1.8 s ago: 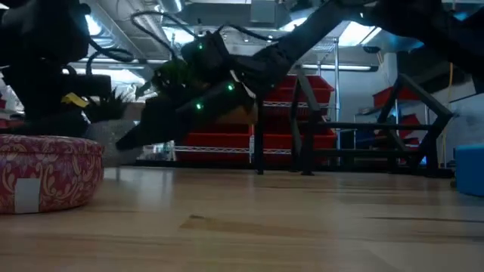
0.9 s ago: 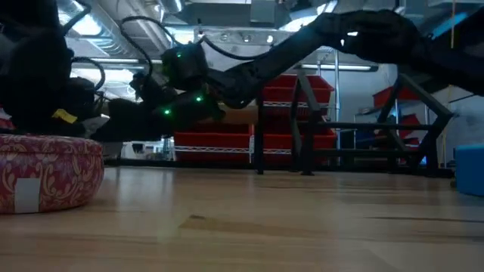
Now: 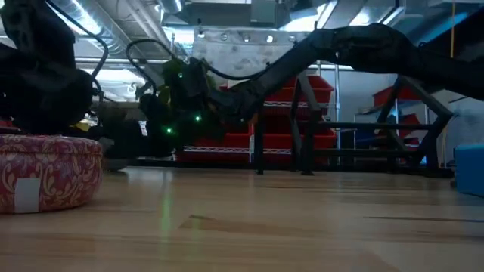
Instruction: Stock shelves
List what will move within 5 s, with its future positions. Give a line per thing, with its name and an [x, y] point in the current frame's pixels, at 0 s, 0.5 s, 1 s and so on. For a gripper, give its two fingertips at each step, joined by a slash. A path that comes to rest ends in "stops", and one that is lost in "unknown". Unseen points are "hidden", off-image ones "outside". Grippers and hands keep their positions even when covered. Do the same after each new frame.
pink patterned round tin: [42, 174] [42, 174] [42, 174] [42, 174] [42, 174] [42, 174] [42, 174] [42, 174] [42, 174] [46, 174] [70, 172]
left gripper: [98, 144]/[88, 147] [101, 146]/[90, 148] [101, 144]/[86, 146] [110, 144]/[81, 144] [112, 158]/[86, 155] [116, 162]/[91, 160] [122, 165]/[97, 163] [123, 148]/[102, 145] [102, 64]/[84, 59] [29, 60]/[14, 59] [41, 111]/[28, 120]
right gripper: [104, 155]/[116, 149] [113, 152]/[122, 147] [116, 168]/[124, 162] [137, 172]/[142, 168] [184, 178]/[190, 176] [185, 179]/[191, 178] [183, 180]/[190, 180] [204, 179]/[206, 178] [247, 168]/[235, 163] [202, 152]/[211, 148] [137, 153]/[157, 146]

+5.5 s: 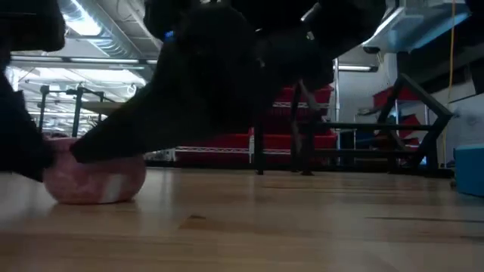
pink patterned round tin: [95, 171] [116, 170] [149, 137] [137, 138] [123, 93] [146, 61] [156, 88] [152, 93] [150, 94] [150, 94] [142, 96]
left gripper: [53, 162]/[42, 181] [48, 162]/[35, 166] outside outside outside outside outside outside outside outside outside
right gripper: [73, 153]/[102, 145] [83, 179]/[118, 165] [119, 141]/[148, 135] [116, 139]/[144, 131] [104, 90]/[135, 86] [129, 61]/[157, 58] [139, 87]/[167, 85] [135, 88]/[166, 91] [146, 55]/[166, 59] [154, 88]/[161, 87] [162, 86]/[169, 86]

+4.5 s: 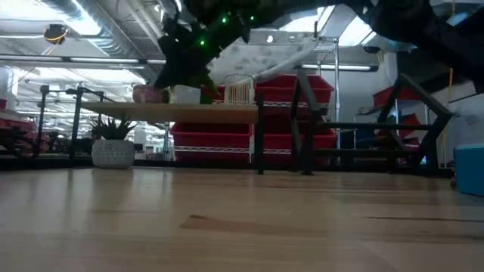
pink patterned round tin: [150, 94] [142, 96] [133, 97] [129, 98] [129, 98] [129, 98] [128, 99] [127, 100] stops
left gripper: outside outside outside outside [118, 66]/[109, 66] [124, 87]/[118, 86] [131, 100]/[126, 99] [133, 103]/[128, 102] outside outside outside
right gripper: [154, 88]/[161, 87] [162, 86]/[169, 86] [170, 85]/[177, 85] [207, 76]/[213, 75] [263, 55]/[268, 54] [287, 47]/[293, 46] [305, 51]/[312, 51] [302, 51]/[311, 51] [298, 78]/[307, 78] [294, 105]/[303, 105] [290, 132]/[299, 132]

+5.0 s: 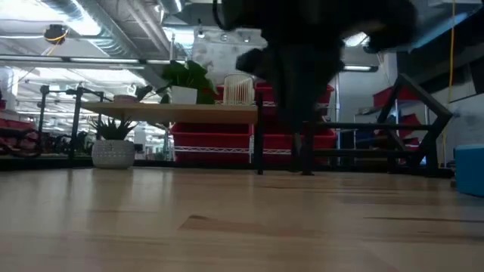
mint green stapler: hidden hidden hidden hidden [125, 147] [138, 147] [148, 151] [148, 157] stops
left gripper: outside outside outside outside [125, 147]/[114, 148] [139, 147]/[129, 150] [149, 147]/[136, 151] [151, 147]/[131, 149] [145, 129]/[124, 132] [121, 152]/[104, 155] [161, 160]/[141, 164]
right gripper: [290, 132]/[299, 132] [297, 181]/[308, 181] [302, 199]/[312, 199] [297, 197]/[307, 199] [320, 138]/[328, 138] [321, 92]/[328, 91] [317, 85]/[326, 85] [313, 84]/[322, 84] [312, 84]/[320, 84] [297, 69]/[306, 70] [290, 64]/[298, 67]

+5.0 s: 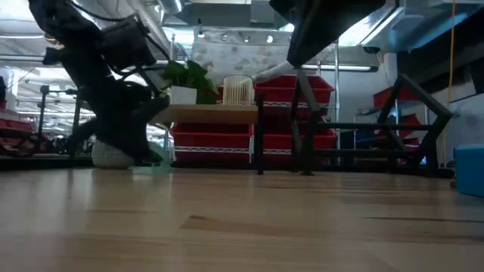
mint green stapler: [151, 159] [152, 159] [153, 159] [162, 158] stops
left gripper: [161, 160]/[141, 164] [164, 162]/[145, 165] [167, 164]/[150, 166] [164, 134]/[153, 140] [169, 144]/[160, 149] [172, 157]/[160, 162] [168, 161]/[157, 166] [169, 160]/[158, 165] [170, 160]/[158, 164] [167, 145]/[158, 151] [163, 125]/[155, 132]
right gripper: [290, 64]/[298, 67] [290, 66]/[299, 69] [291, 68]/[299, 70] [329, 20]/[336, 21] outside outside outside outside outside outside outside

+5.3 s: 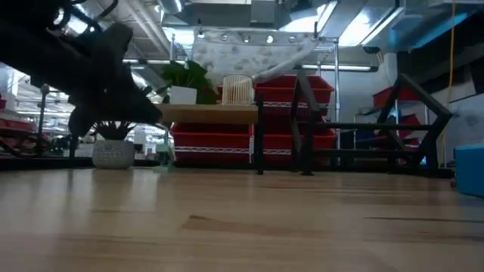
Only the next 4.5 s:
blue tape dispenser: [478, 169] [478, 169] [469, 168] [446, 164] [444, 164] [432, 163] [422, 163] [422, 163] [404, 163] [397, 163]
left gripper: [162, 116]/[154, 124] [179, 66]/[173, 78] [180, 53]/[174, 64] [180, 4]/[174, 11] [174, 16]/[169, 28] [178, 19]/[172, 32] [181, 23]/[175, 37] [185, 33]/[179, 47] stops
right gripper: outside outside outside outside outside outside [457, 182]/[472, 176] [434, 164]/[457, 160] [407, 173]/[439, 169] [412, 168]/[441, 165]

